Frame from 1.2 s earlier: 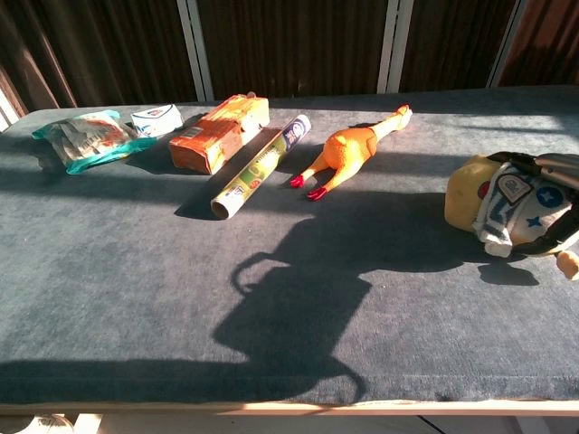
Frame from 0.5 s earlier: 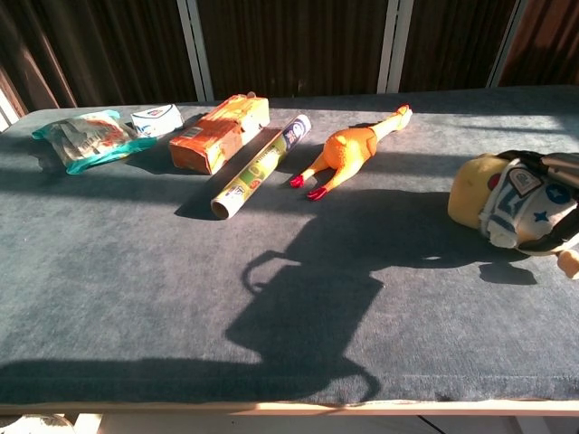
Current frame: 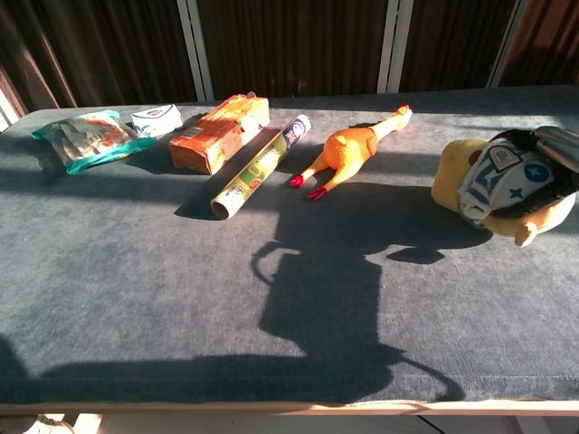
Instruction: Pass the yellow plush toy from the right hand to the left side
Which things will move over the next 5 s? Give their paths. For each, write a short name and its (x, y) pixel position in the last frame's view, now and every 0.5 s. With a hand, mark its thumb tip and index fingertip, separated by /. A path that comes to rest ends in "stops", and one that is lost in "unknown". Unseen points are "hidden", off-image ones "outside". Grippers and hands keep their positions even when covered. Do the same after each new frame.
yellow plush toy: (503, 185) (367, 179) (281, 216) (269, 226) (266, 232) (266, 232) (266, 232) (282, 231) (298, 228) (253, 206) (132, 176)
right robot hand: (492, 213)/(491, 140) (368, 210)/(358, 126) (284, 246)/(273, 164) (283, 255)/(259, 162) (331, 223)/(294, 118) outside outside outside outside outside outside
left robot hand: outside outside outside outside outside outside (87, 271)/(157, 183) (203, 281)/(256, 193) (263, 262)/(297, 177) (220, 219)/(248, 156) (156, 181)/(182, 120)

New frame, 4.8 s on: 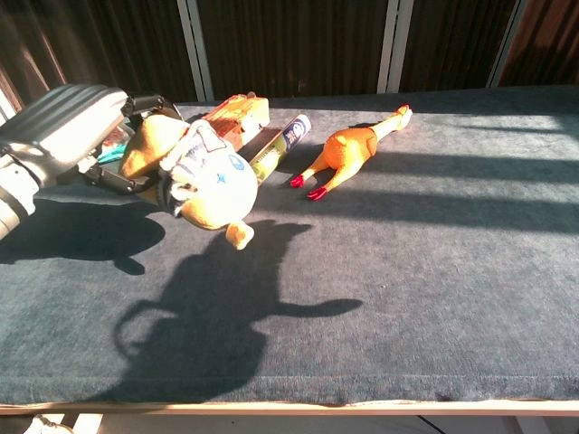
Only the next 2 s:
yellow plush toy: (192, 174) (42, 179) (25, 231) (12, 246) (4, 261)

